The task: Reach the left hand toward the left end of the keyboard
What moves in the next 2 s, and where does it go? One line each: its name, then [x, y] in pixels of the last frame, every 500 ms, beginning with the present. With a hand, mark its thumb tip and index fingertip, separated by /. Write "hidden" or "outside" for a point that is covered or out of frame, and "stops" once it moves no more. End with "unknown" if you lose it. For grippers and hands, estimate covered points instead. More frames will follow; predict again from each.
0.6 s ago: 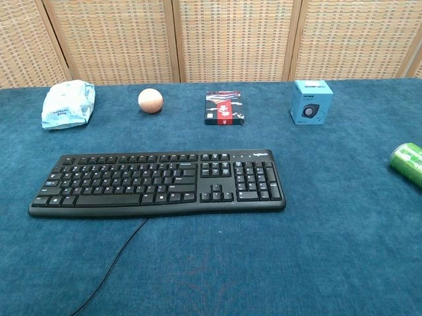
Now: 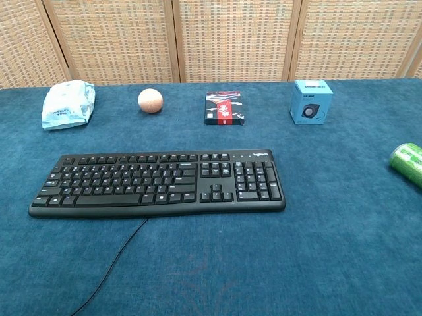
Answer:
left robot hand: outside outside [0, 209]/[28, 184] [2, 211]/[42, 187] [5, 215]/[48, 192]

